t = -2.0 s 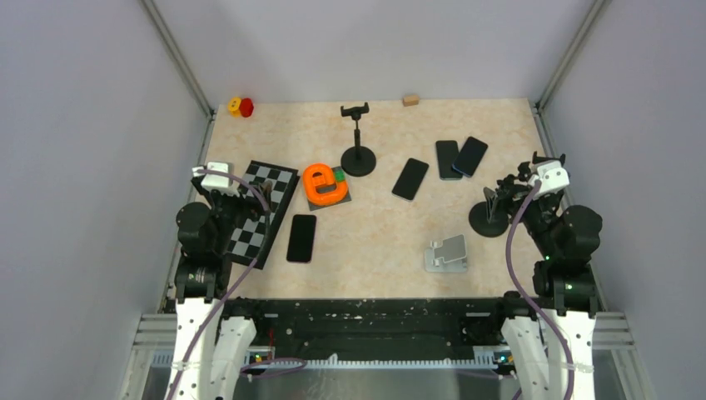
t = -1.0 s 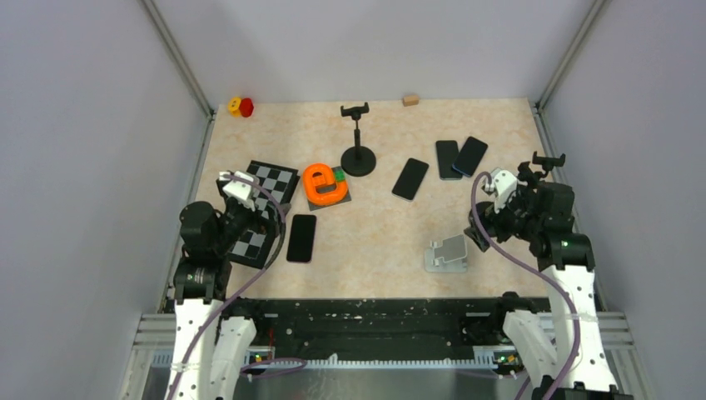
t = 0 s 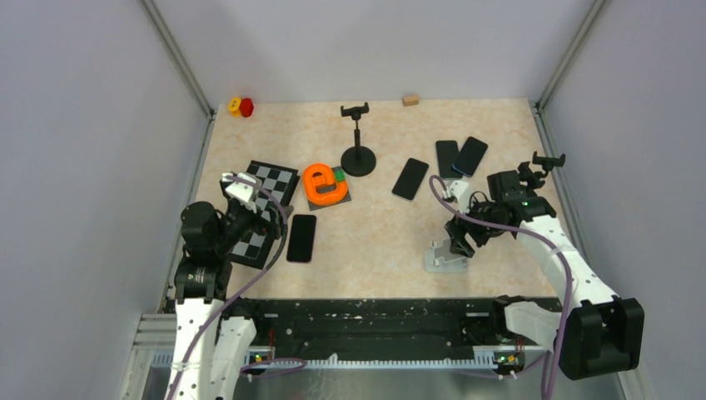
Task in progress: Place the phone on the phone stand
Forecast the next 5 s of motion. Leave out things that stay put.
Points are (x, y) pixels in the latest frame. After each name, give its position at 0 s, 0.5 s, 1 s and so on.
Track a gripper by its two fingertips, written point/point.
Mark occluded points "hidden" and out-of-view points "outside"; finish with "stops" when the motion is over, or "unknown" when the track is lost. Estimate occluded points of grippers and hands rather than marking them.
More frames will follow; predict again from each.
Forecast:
silver folding phone stand: (447, 254) (446, 261) (445, 262) (431, 250) (412, 246) (393, 242) (384, 237) (383, 233) stops
left gripper: (286, 215)/(272, 235) (286, 215)/(272, 235) (286, 215)/(273, 236) (287, 216)/(274, 236) (288, 216)/(276, 236) (290, 216)/(277, 236) (291, 218)/(279, 237) (294, 220)/(280, 239) (297, 223)/(281, 241) (314, 224)/(297, 236) (316, 229)/(292, 229)
right gripper: (450, 245)/(470, 256) (455, 250)/(471, 257) (451, 246)/(462, 250) (430, 234)/(440, 235) (409, 230)/(419, 231) (388, 227)/(398, 227) (384, 226)/(397, 228) (393, 228)/(412, 233) (403, 230)/(427, 237) (416, 223)/(439, 234) (416, 223)/(439, 235)

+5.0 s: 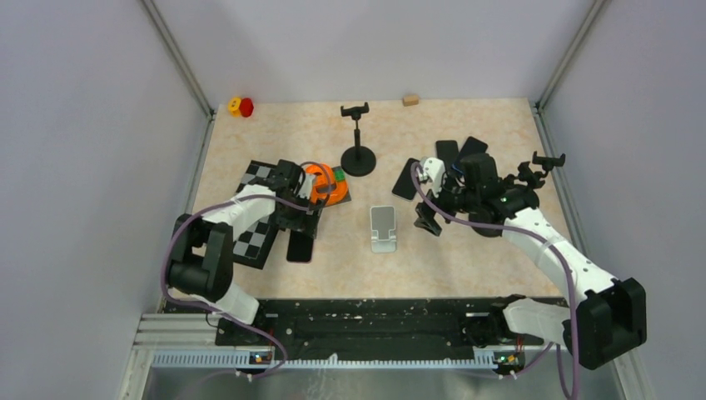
black smartphone: (301, 238) (302, 238) (305, 240) (311, 241) (313, 239) (315, 236) (317, 231) (319, 224) (321, 218) (325, 214) (328, 211)
left gripper: (316, 230)/(291, 229) (317, 233)/(291, 229) (320, 236)/(294, 229) (328, 238)/(299, 228) (329, 236)/(302, 225) (331, 231)/(305, 222) (333, 228)/(307, 220) (333, 225)/(308, 218) (335, 222)/(309, 216) (337, 219)/(313, 212) (340, 216)/(316, 209)
right gripper: (416, 223)/(439, 235) (415, 224)/(438, 235) (415, 224)/(438, 235) (414, 224)/(438, 235) (413, 222)/(436, 234) (403, 205)/(426, 216) (386, 195)/(408, 204) (369, 187)/(389, 196) (353, 182)/(370, 188) (346, 184)/(360, 192) (340, 187)/(351, 194)

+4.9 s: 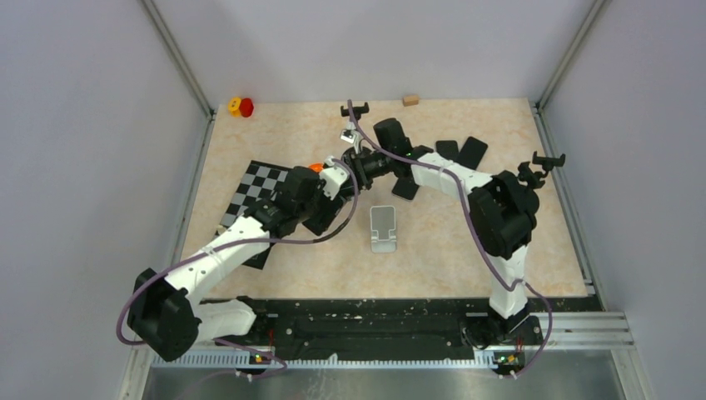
black smartphone: (328, 211) (331, 209) (334, 206) (355, 179) (368, 178) (375, 183) (374, 182) (378, 180) (383, 189) (383, 207) (381, 217)
left gripper: (340, 217)/(316, 209) (343, 214)/(319, 207) (347, 211)/(325, 227) (341, 215)/(322, 241) (352, 213)/(327, 233) (374, 196)/(353, 215) (372, 182)/(373, 201) (376, 182)/(381, 199) (372, 183)/(377, 204) (358, 187)/(367, 207) (350, 189)/(361, 208)
right gripper: (340, 187)/(351, 194) (338, 187)/(349, 193) (341, 183)/(351, 190) (365, 164)/(363, 176) (380, 167)/(376, 179) (388, 171)/(385, 184) (393, 157)/(390, 176) (390, 154)/(384, 169) (391, 164)/(384, 176) (389, 183)/(383, 194) (385, 194)/(379, 204)

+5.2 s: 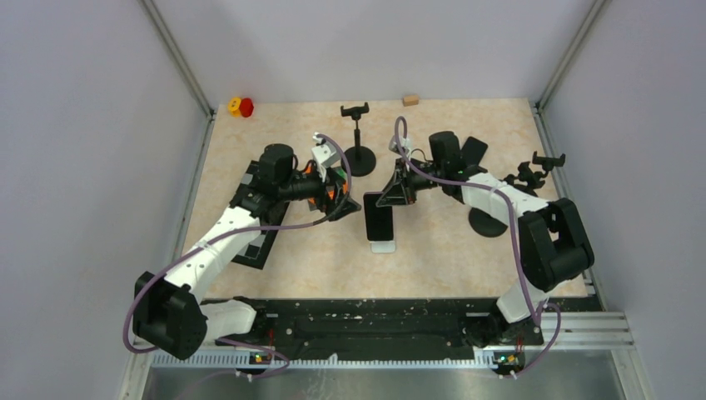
right gripper: (383, 194)/(377, 204) (385, 195)/(380, 205) (387, 196)/(381, 206) (393, 198)/(387, 211) (401, 202)/(394, 218) (405, 207)/(398, 225) (397, 215)/(390, 232) (392, 218)/(383, 234) (390, 218)/(382, 232) (389, 216)/(380, 230) (391, 206)/(383, 220)

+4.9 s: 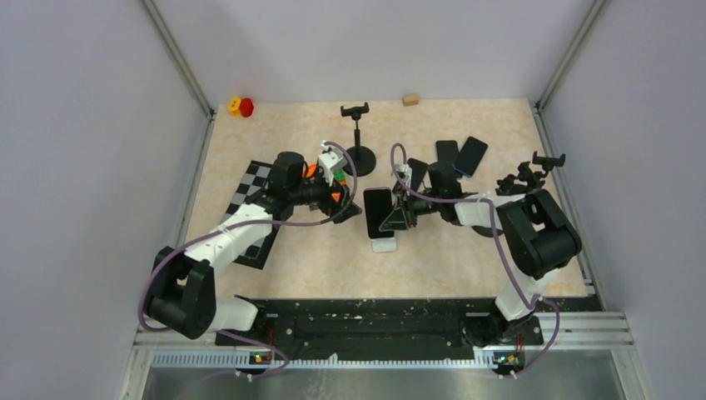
silver folding phone stand: (382, 228) (390, 186) (395, 140) (393, 136) (397, 138) stops
black smartphone: (378, 212) (389, 171) (395, 123) (394, 120) (399, 121) stops
left gripper: (351, 191)/(362, 210) (349, 189)/(360, 208) (349, 188)/(360, 207) (349, 188)/(360, 207) (348, 188)/(359, 207) (347, 189)/(359, 208) (345, 189)/(347, 209) (342, 191)/(333, 210) stops
right gripper: (388, 214)/(379, 229) (397, 174)/(388, 188) (400, 128)/(392, 140) (400, 124)/(390, 136) (405, 126)/(394, 137) (409, 128)/(397, 141) (421, 118)/(423, 132) (444, 117)/(463, 133) (490, 165)/(502, 186) (515, 172)/(524, 198) (515, 170)/(523, 195)

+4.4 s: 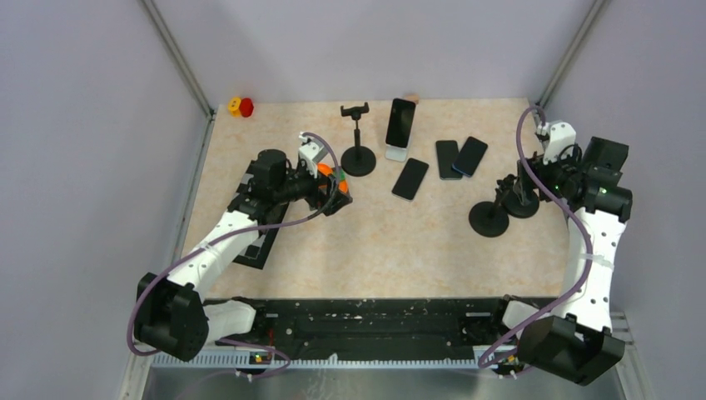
black round-base clamp stand: (494, 207) (493, 205) (493, 204) (490, 203) (477, 203) (465, 203) (423, 204) (401, 210) (379, 217) (373, 219) (368, 219)
left gripper: (351, 199)/(330, 213) (351, 199)/(330, 213) (351, 199)/(330, 213) (351, 199)/(330, 213) (351, 199)/(330, 213) (351, 199)/(330, 213) (356, 200)/(336, 215) (366, 202)/(348, 217) (376, 204)/(360, 219) (379, 206)/(365, 220) (373, 209)/(360, 222)
right gripper: (515, 172)/(524, 199) (515, 170)/(524, 196) (514, 168)/(523, 193) (511, 167)/(519, 189) (497, 168)/(504, 186) (484, 169)/(489, 182) (447, 174)/(457, 185) (420, 182)/(436, 195) (394, 190)/(415, 204) (390, 193)/(416, 211) (396, 196)/(424, 214)

